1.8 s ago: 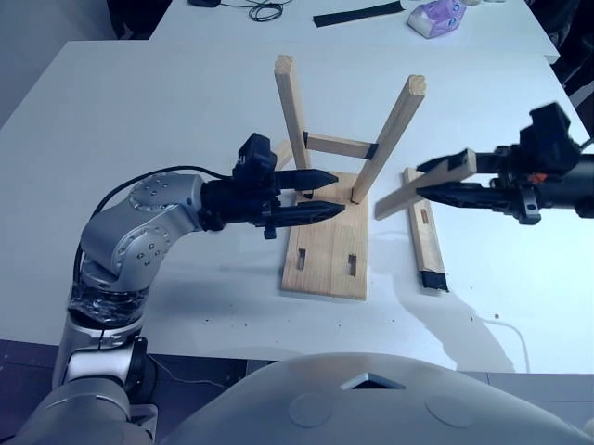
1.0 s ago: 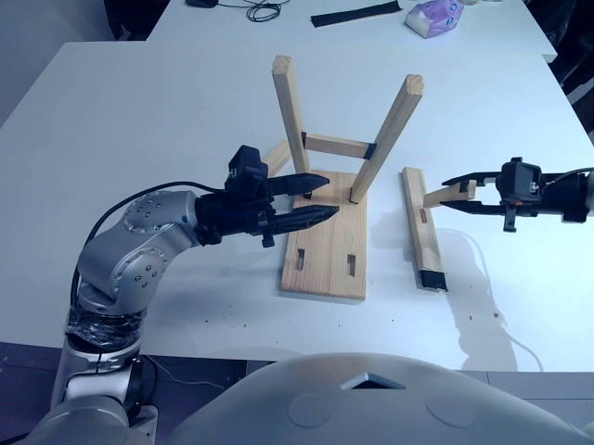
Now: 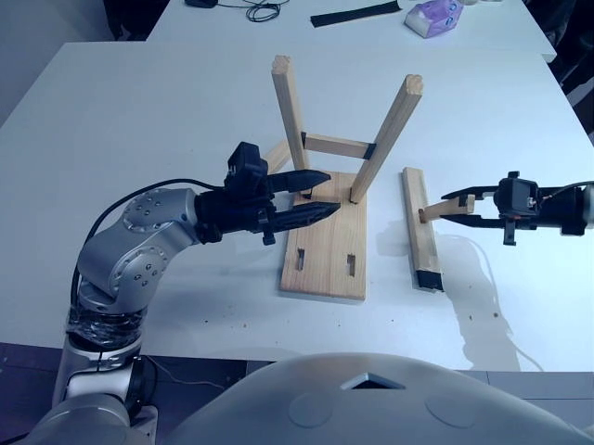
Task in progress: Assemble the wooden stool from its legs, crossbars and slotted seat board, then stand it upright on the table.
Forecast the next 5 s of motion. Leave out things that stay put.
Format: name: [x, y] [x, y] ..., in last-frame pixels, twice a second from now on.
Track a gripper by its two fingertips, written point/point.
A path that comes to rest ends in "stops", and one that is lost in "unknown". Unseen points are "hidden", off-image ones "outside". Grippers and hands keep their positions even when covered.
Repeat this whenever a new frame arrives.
short wooden crossbar: [446, 209] [445, 209] [445, 228] [435, 228] [437, 228] stops
slotted wooden leg: [421, 229] [421, 229] [422, 254] stops
left gripper: [331, 177]/[341, 206] [333, 175]/[343, 204] [337, 174]/[347, 204] [339, 177]/[349, 207] [338, 174]/[347, 203] [337, 171]/[346, 200] [336, 168]/[344, 197] [334, 165]/[344, 193] [336, 162]/[346, 191] [333, 157]/[343, 184] [330, 152]/[340, 180]
right gripper: [441, 197]/[438, 217] [439, 197]/[436, 217] [436, 217]/[436, 235] [422, 218]/[424, 236] [422, 210]/[421, 234] [422, 203]/[417, 232] [429, 193]/[420, 228] [407, 151]/[398, 185] [410, 108]/[397, 147] [400, 158]/[389, 191] [397, 155]/[391, 194]

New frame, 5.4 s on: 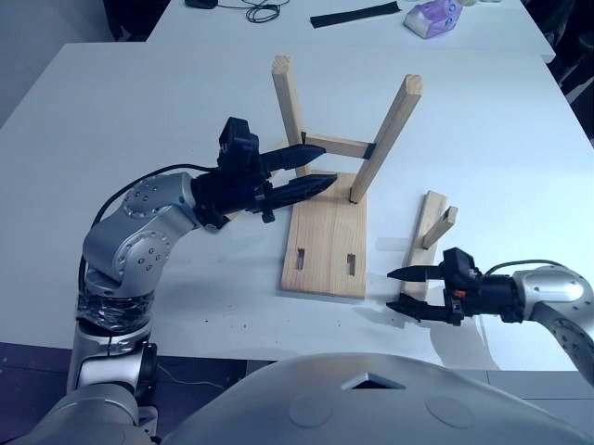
short wooden crossbar: [441, 228] [443, 220] [442, 196] [440, 196] [444, 194] [453, 186] [519, 112] [525, 39] [487, 35] [467, 54] [455, 65]
slotted wooden leg: [422, 255] [427, 246] [428, 222] [428, 222] [426, 220] [431, 210] [474, 129] [451, 72] [383, 80] [343, 108] [328, 123]
left gripper: [326, 149]/[338, 176] [324, 153]/[336, 178] [324, 150]/[336, 176] [315, 152]/[330, 175] [311, 151]/[326, 174] [305, 144]/[321, 165] [280, 113]/[300, 133] [300, 106]/[317, 127] [334, 99]/[350, 125] [360, 86]/[374, 120] [368, 108]/[374, 135]
right gripper: [387, 274]/[386, 304] [397, 276]/[395, 306] [420, 250]/[413, 277] [441, 239]/[421, 264] [446, 229]/[425, 248] [451, 219]/[433, 232] [496, 156]/[472, 165] [481, 107]/[463, 131] [436, 117]/[425, 153] [411, 141]/[403, 178] [396, 153]/[391, 193]

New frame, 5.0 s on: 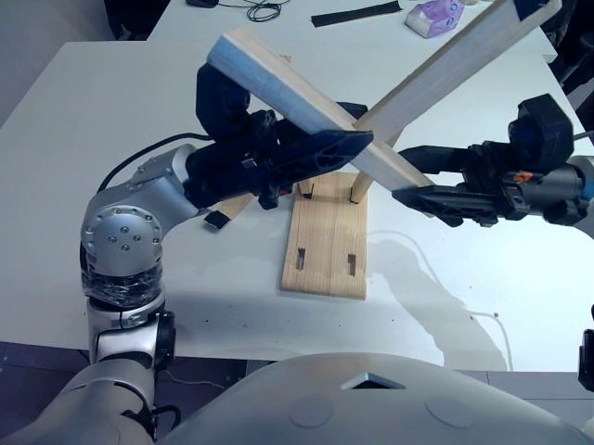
short wooden crossbar: [455, 65] [457, 93] [412, 140] [367, 188] [340, 218] [342, 223] [333, 232] [336, 224] [331, 216] [334, 231] [332, 226]
slotted wooden leg: [328, 123] [332, 141] [311, 168] [289, 195] [275, 212] [274, 215] [265, 221] [267, 214] [264, 207] [265, 220] [265, 215]
left gripper: [368, 108]/[374, 135] [371, 126]/[378, 154] [343, 154]/[348, 183] [315, 182]/[318, 212] [298, 202]/[300, 232] [298, 208]/[300, 238] [291, 214]/[290, 246] [293, 208]/[292, 238] [289, 200]/[290, 231] [291, 214]/[291, 244] [291, 210]/[290, 239]
right gripper: [396, 153]/[391, 193] [393, 168]/[388, 208] [409, 181]/[404, 219] [425, 194]/[420, 230] [435, 202]/[430, 237] [436, 202]/[431, 237] [433, 206]/[429, 240] [432, 207]/[427, 241] [431, 210]/[426, 244] [428, 211]/[424, 246] [427, 215]/[423, 249]

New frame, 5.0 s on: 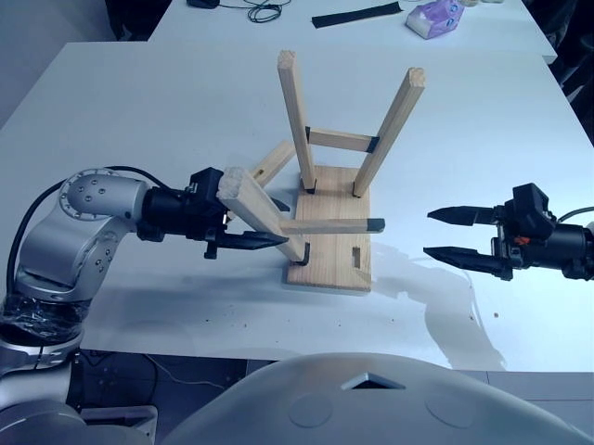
short wooden crossbar: [332, 226] [331, 237] [331, 244] [337, 235] stops
slotted wooden leg: [265, 215] [265, 225] [265, 231] [274, 222] stops
slotted wooden leg: [252, 184] [252, 184] [252, 184] [252, 184] [252, 184] [252, 184] [252, 184] [252, 184] [252, 184] [253, 181] [235, 147]
left gripper: [291, 210]/[290, 239] [291, 219]/[289, 248] [292, 224]/[290, 254] [299, 218]/[297, 246] [285, 224]/[290, 254] [254, 212]/[265, 242] [229, 196]/[244, 216] [226, 191]/[242, 202] [234, 195]/[247, 211] [236, 192]/[245, 205] [221, 164]/[231, 173]
right gripper: [427, 215]/[423, 249] [425, 217]/[422, 251] [424, 218]/[420, 253] [420, 222]/[417, 258] [419, 225]/[415, 261] [423, 228]/[418, 264] [429, 228]/[421, 264] [431, 222]/[422, 264] [429, 225]/[420, 266] [427, 227]/[418, 268] [433, 220]/[423, 259]

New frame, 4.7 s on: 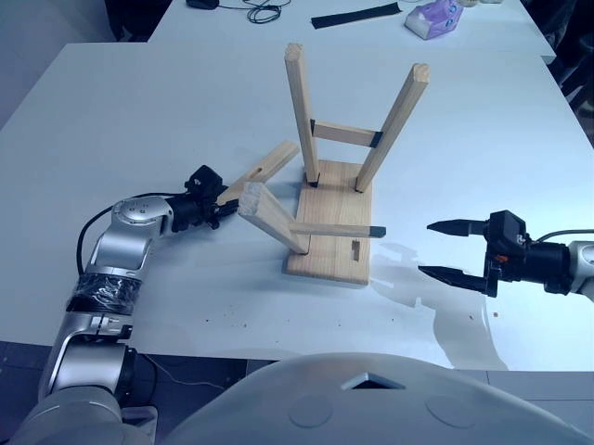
slotted wooden leg: [253, 179] [223, 126] hidden [426, 50] [458, 83] [455, 87] [455, 93] [455, 99] [457, 116] [456, 175] [439, 211]
left gripper: [236, 190]/[244, 201] [211, 147]/[222, 155] [245, 28]/[268, 37] [348, 75]/[367, 119] [354, 116]/[367, 156] [351, 122]/[363, 162] [339, 122]/[350, 162] [328, 122]/[336, 162] [305, 130]/[313, 169] [263, 172]/[274, 209] [266, 195]/[275, 236]
right gripper: [426, 227]/[418, 268] [437, 216]/[426, 253] [460, 173]/[446, 209] [462, 91]/[461, 142] [456, 70]/[464, 123] [443, 62]/[457, 120] [441, 69]/[449, 119] [439, 77]/[441, 119] [441, 97]/[437, 131] [442, 161]/[438, 192] [424, 196]/[421, 228]

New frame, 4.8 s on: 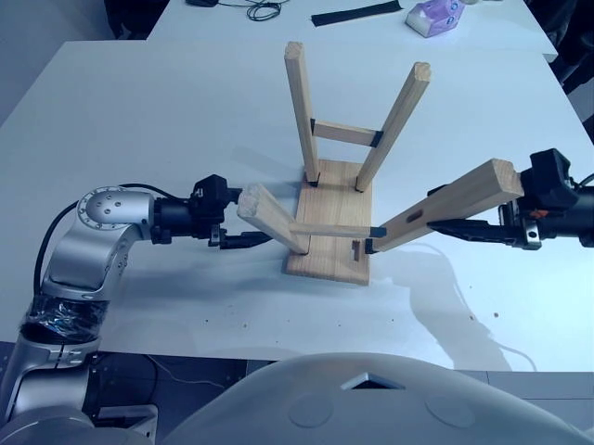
short wooden crossbar: [337, 231] [337, 231] [338, 229] [339, 227] [339, 225] [339, 221] [340, 215] [341, 208] [331, 205] [333, 215] [341, 219]
slotted wooden leg: [273, 219] [273, 219] [274, 217] [274, 216] [275, 215] [276, 214] [278, 208] [281, 198] [271, 194] [271, 203] [279, 207]
slotted wooden leg: [444, 208] [431, 216] [422, 220] [416, 222] [410, 218] [406, 213] [404, 206] [404, 198] [393, 199] [398, 211] [407, 215]
slotted wooden seat board: [332, 222] [332, 222] [332, 222] [332, 221] [333, 219] [333, 215] [334, 210] [336, 204] [330, 202] [340, 210] [340, 211]
slotted wooden leg: [303, 114] [303, 114] [303, 114] [303, 113] [301, 112] [297, 111] [296, 108] [302, 102] [300, 98] [306, 102] [308, 105]
slotted wooden leg: [393, 127] [393, 127] [393, 127] [393, 126] [390, 123] [385, 119] [384, 114] [388, 110] [385, 108] [396, 110] [397, 115]
short wooden crossbar with taped ends: [346, 133] [346, 133] [346, 133] [346, 133] [344, 131] [339, 128] [339, 123] [343, 118] [341, 116] [349, 120] [351, 123]
left gripper: [262, 194]/[275, 236] [273, 196]/[276, 236] [276, 197]/[277, 234] [276, 197]/[277, 232] [279, 197]/[279, 233] [282, 197]/[282, 233] [285, 193]/[284, 229] [287, 185]/[288, 220] [281, 189]/[284, 220] [287, 195]/[289, 230] [261, 193]/[265, 226]
right gripper: [428, 193]/[426, 224] [417, 200]/[414, 232] [409, 205]/[405, 237] [401, 207]/[398, 238] [392, 205]/[391, 236] [384, 201]/[384, 232] [379, 196]/[380, 225] [380, 189]/[381, 218] [368, 189]/[366, 218] [359, 209]/[356, 244] [388, 214]/[380, 249]

